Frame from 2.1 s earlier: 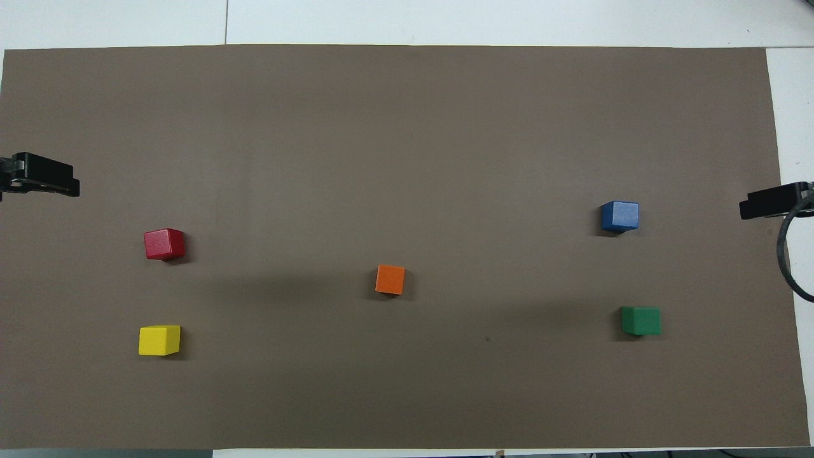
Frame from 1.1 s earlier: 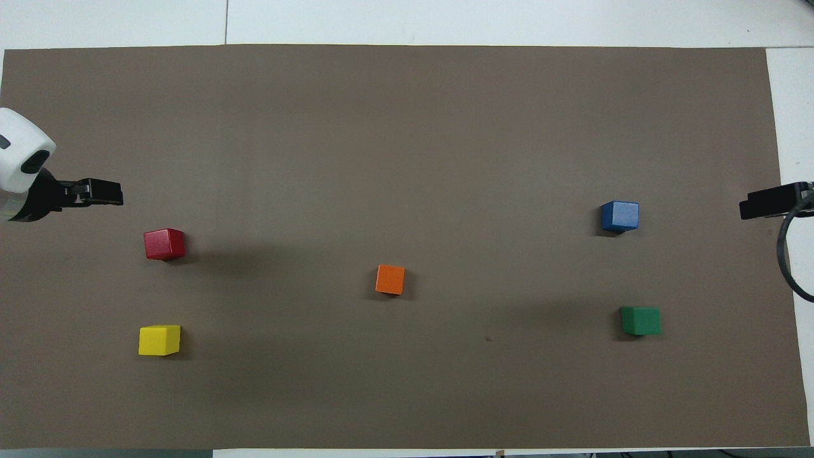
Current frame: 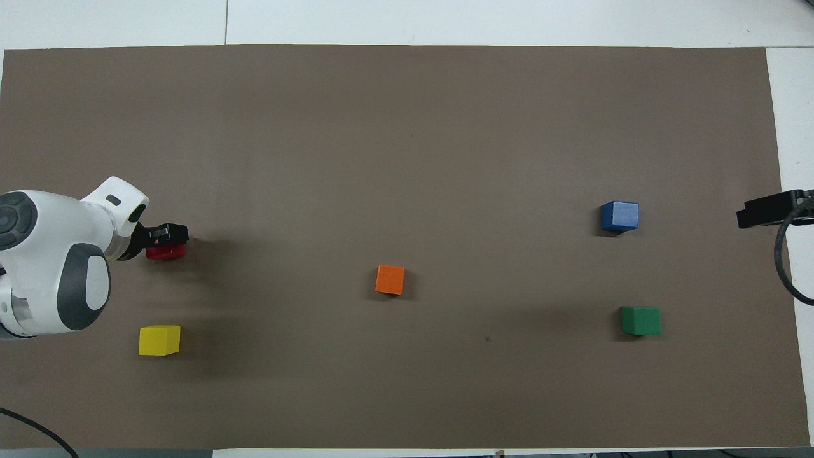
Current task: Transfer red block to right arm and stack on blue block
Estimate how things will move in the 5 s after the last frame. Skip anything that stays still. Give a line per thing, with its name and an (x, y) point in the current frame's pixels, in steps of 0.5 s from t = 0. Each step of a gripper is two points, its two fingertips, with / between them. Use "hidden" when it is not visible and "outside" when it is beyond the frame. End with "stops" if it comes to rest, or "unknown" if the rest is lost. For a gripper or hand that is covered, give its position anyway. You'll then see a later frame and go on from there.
red block: (164, 244) (164, 244) (189, 226) (230, 223) (328, 230) (375, 234) (394, 237) (417, 241) (408, 233) (426, 258) (429, 265)
robot's left gripper: (177, 233)/(131, 243) (174, 248)/(148, 254) (199, 209)/(177, 231) (290, 208)/(278, 243) (366, 209)/(359, 247) (396, 210)/(393, 248) (415, 222)/(414, 258) (433, 216)/(437, 254) (420, 209)/(425, 246) (443, 232)/(445, 269) (443, 239)/(446, 276)
robot's right gripper: outside/(744, 219) (812, 219)/(742, 222) outside/(744, 224) (773, 242)/(721, 248) (693, 261)/(673, 266) (629, 265)/(629, 266) (550, 263)/(561, 263) (482, 258)/(492, 258) (445, 256)/(460, 252) (422, 256)/(440, 246) (414, 251)/(434, 240)

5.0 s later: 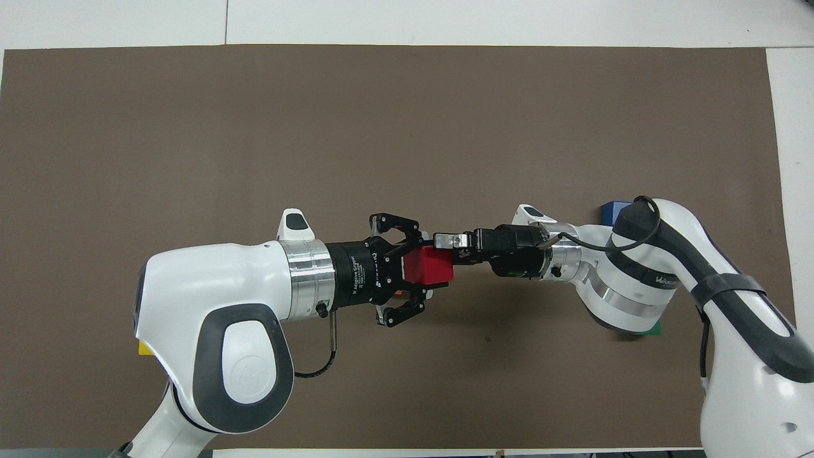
red block: (429, 265) (429, 263) (429, 262) (426, 263) (422, 262) (464, 255) (552, 241) (611, 224) (622, 221) (642, 218) (635, 218)
robot's left gripper: (443, 239)/(446, 276) (443, 236)/(446, 273) (443, 235)/(447, 272) (411, 205)/(422, 273) (288, 190)/(284, 258) (143, 183)/(128, 249) (99, 200)/(49, 248) (55, 215)/outside (76, 219)/outside (83, 208)/(7, 228) (78, 193)/outside
robot's right gripper: (415, 250)/(435, 240) (409, 249)/(423, 243) (409, 247)/(422, 242) (407, 246)/(420, 241) (405, 245)/(413, 241) (465, 241)/(456, 242) (556, 224)/(534, 230) (616, 209)/(587, 212) (652, 196)/(620, 198) (651, 200)/(619, 201) (642, 204)/(611, 205)

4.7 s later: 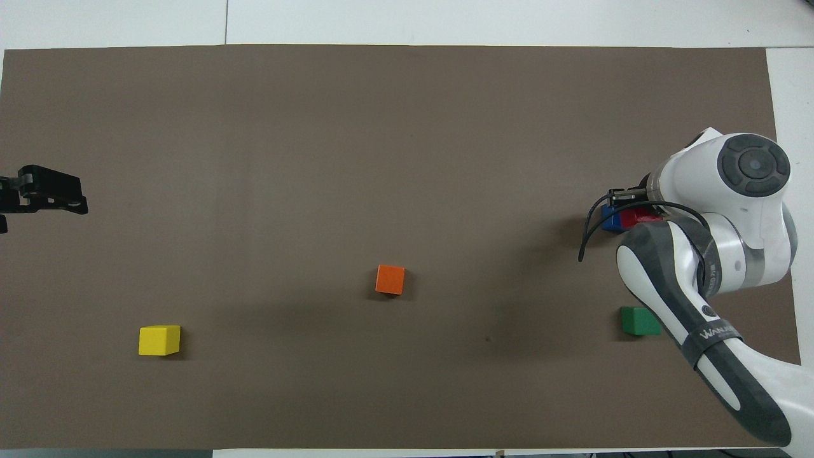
robot's right gripper: (648, 201)/(617, 202) (641, 205)/(610, 206) (642, 204)/(611, 205) (642, 204)/(612, 204) (653, 206)/(605, 205) (674, 185)/(621, 188) (710, 173)/(648, 177) (764, 198)/(695, 204) (804, 218)/(731, 222) outside/(743, 221) outside/(744, 220)

